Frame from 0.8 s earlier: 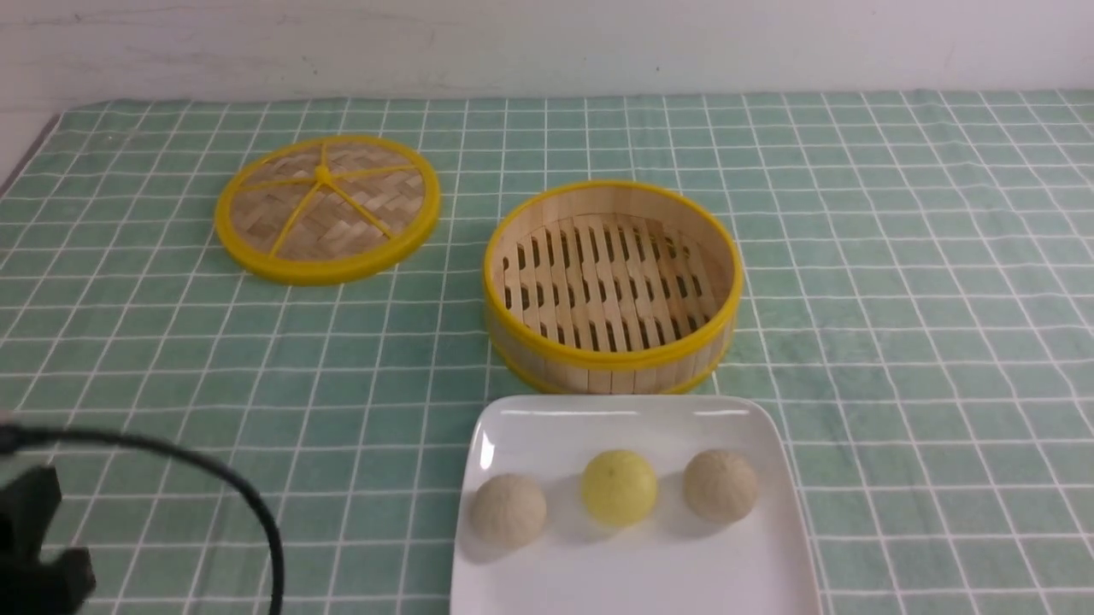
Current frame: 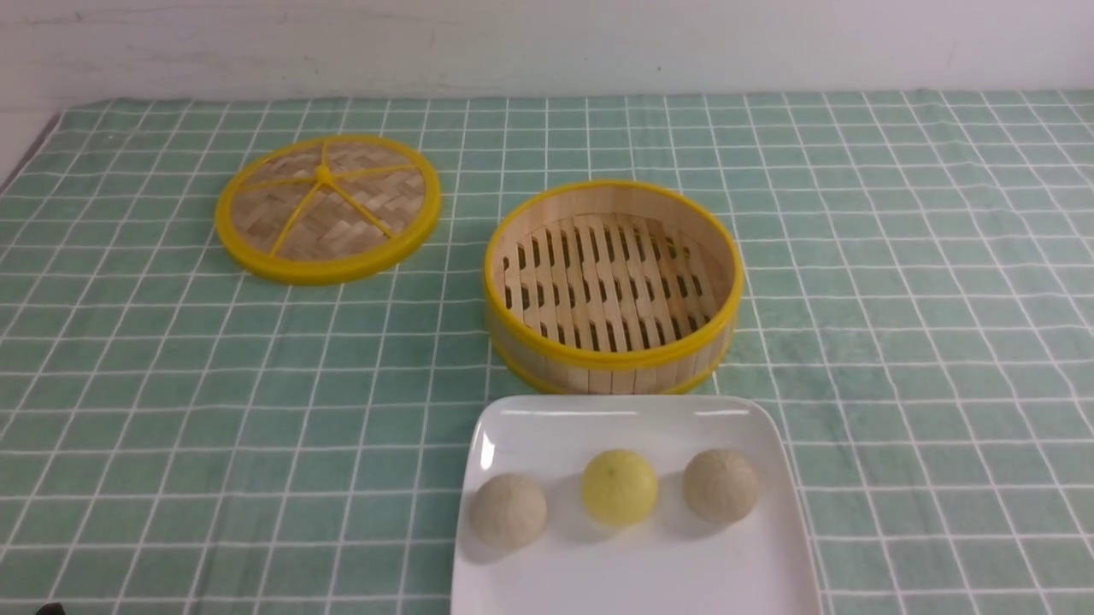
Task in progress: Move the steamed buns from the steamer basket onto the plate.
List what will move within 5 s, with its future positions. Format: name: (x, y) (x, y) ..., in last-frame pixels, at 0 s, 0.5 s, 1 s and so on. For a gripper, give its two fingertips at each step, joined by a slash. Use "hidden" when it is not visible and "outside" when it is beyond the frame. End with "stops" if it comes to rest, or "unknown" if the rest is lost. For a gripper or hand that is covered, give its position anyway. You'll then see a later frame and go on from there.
robot's right gripper: outside outside outside outside (1092, 470)/outside (1075, 508)/outside (1059, 527)/(1075, 544) (1011, 606)/(1040, 580) outside outside outside

